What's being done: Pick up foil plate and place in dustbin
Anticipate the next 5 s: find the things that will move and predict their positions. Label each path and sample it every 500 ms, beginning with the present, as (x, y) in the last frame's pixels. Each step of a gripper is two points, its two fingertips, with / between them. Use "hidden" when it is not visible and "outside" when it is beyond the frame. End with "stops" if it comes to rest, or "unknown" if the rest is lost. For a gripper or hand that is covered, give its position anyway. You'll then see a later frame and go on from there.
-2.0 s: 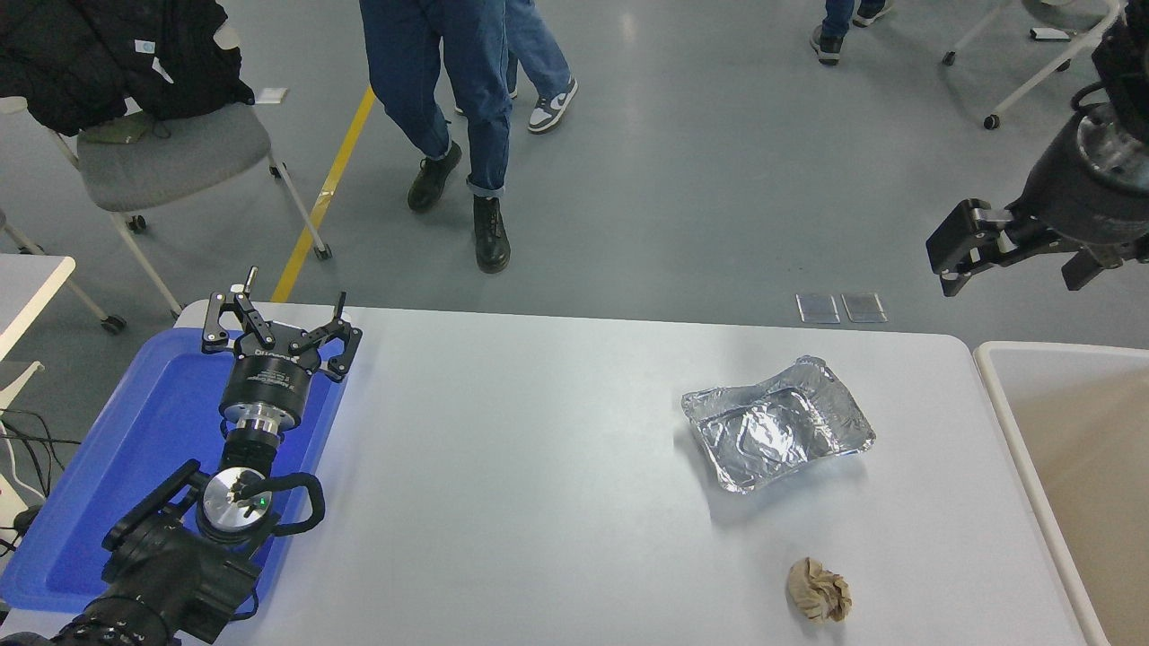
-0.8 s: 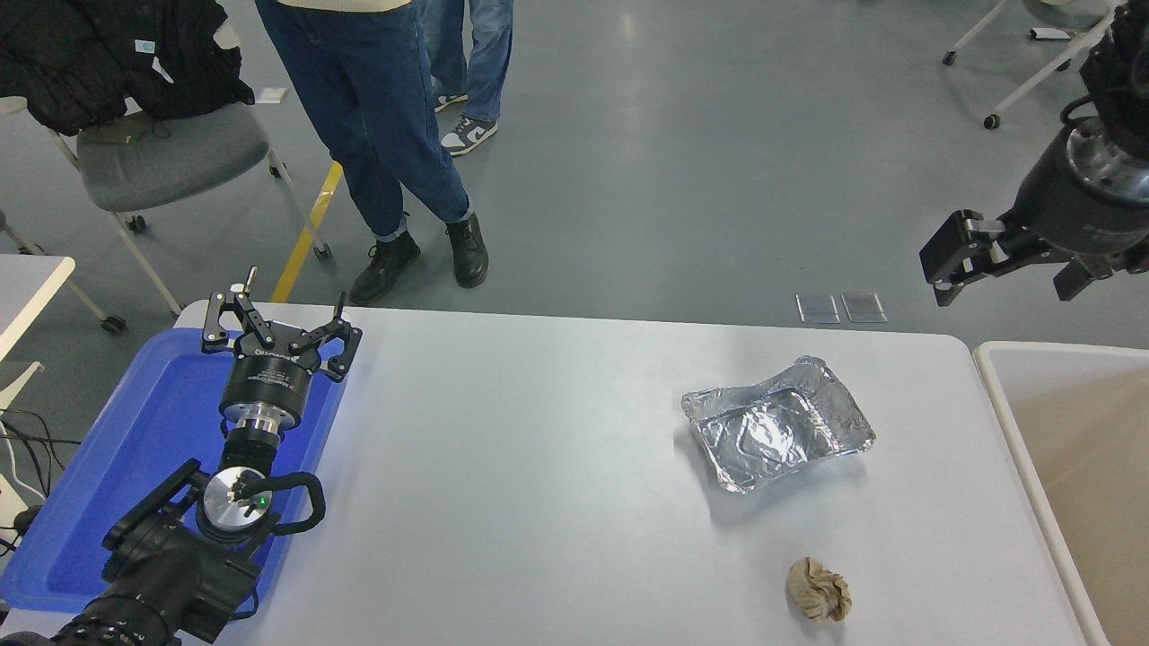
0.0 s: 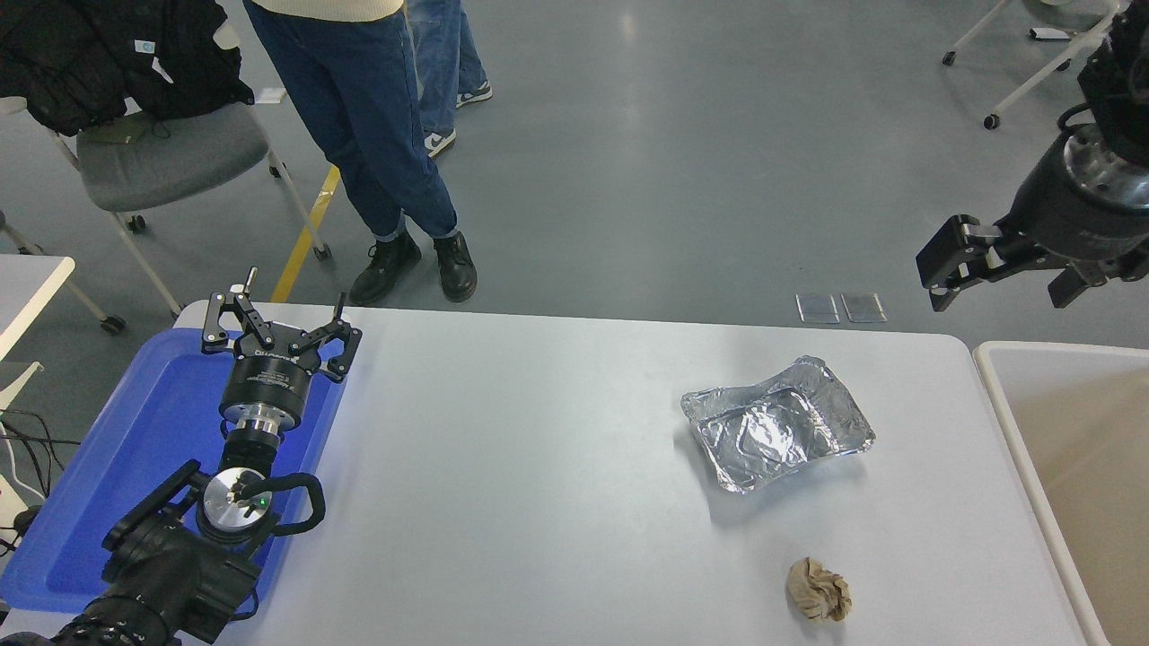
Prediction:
robot's right gripper: (947, 297)/(1060, 295) (931, 313)/(1040, 311) (925, 342)/(1031, 341) (922, 356)/(1028, 356) (929, 359)/(1034, 361) (925, 350)/(1030, 351) (901, 371)/(1002, 374) (871, 371)/(963, 376) (836, 356)/(915, 368) (848, 355)/(922, 359) (842, 384)/(911, 371)

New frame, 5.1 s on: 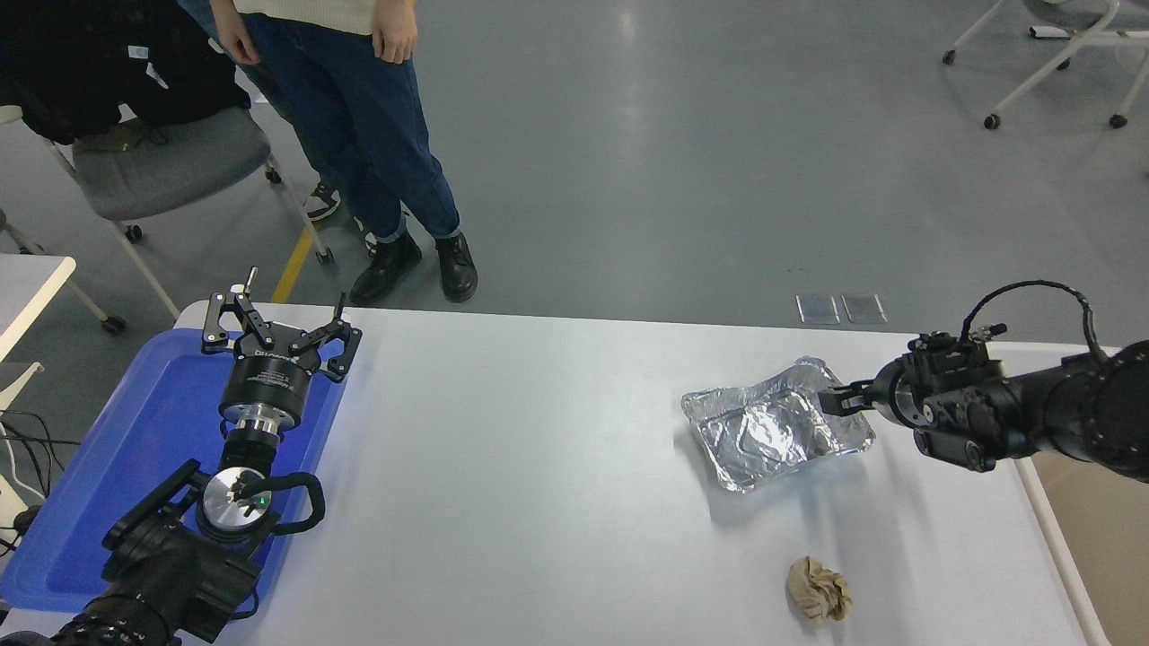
aluminium foil tray: (777, 425) (777, 425) (777, 425) (777, 425) (770, 422) (769, 405) (802, 383) (853, 375) (909, 333) (964, 278) (1037, 264)
robot's right gripper: (841, 387)/(909, 374) (813, 402)/(878, 395) (823, 398)/(883, 395) (828, 399)/(885, 398) (836, 412)/(858, 411) (845, 428)/(845, 428) (878, 413)/(878, 413) (940, 407)/(940, 407) (1020, 351)/(1020, 351) (1084, 291)/(1084, 291) outside

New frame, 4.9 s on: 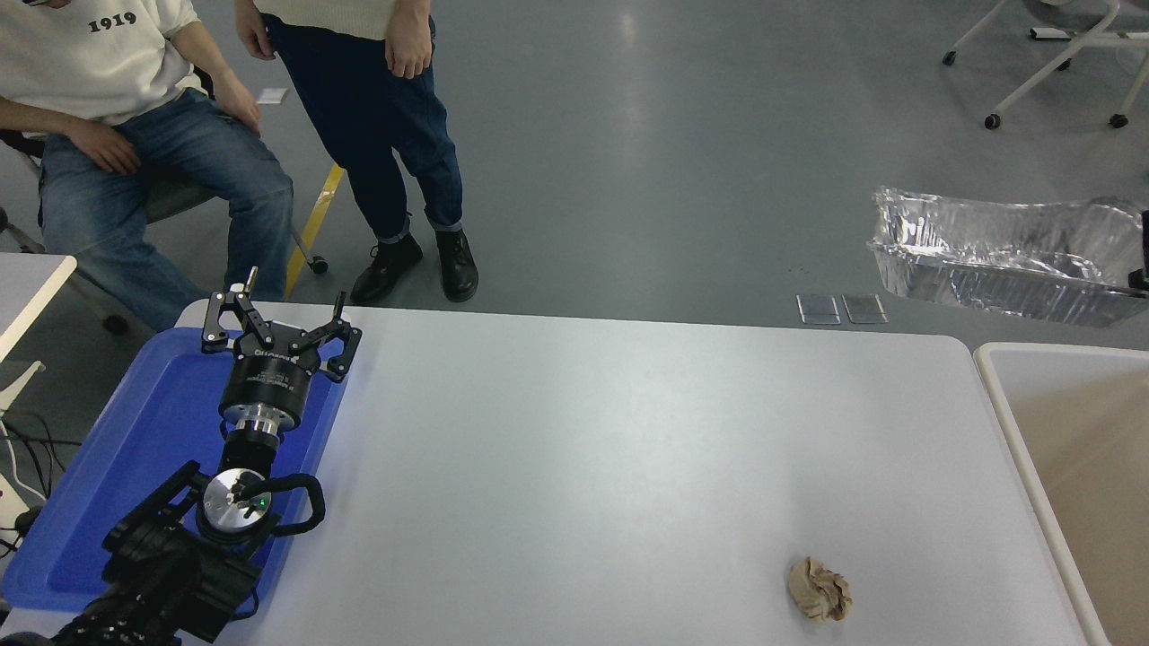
aluminium foil tray: (1012, 258) (1139, 287) hidden hidden hidden hidden hidden (1135, 476) (1113, 610) hidden hidden
robot's right gripper: (1145, 282)/(1145, 282) outside outside outside outside outside outside outside outside outside outside

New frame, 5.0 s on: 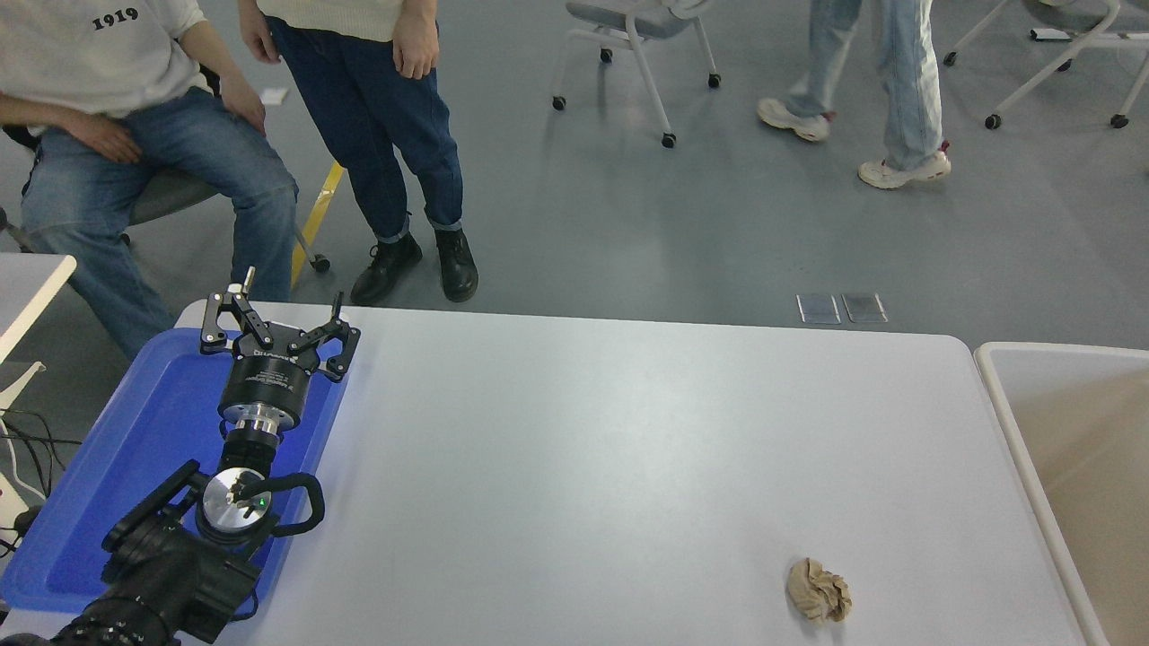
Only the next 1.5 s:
robot's right gripper: outside outside outside (1075, 399)/outside

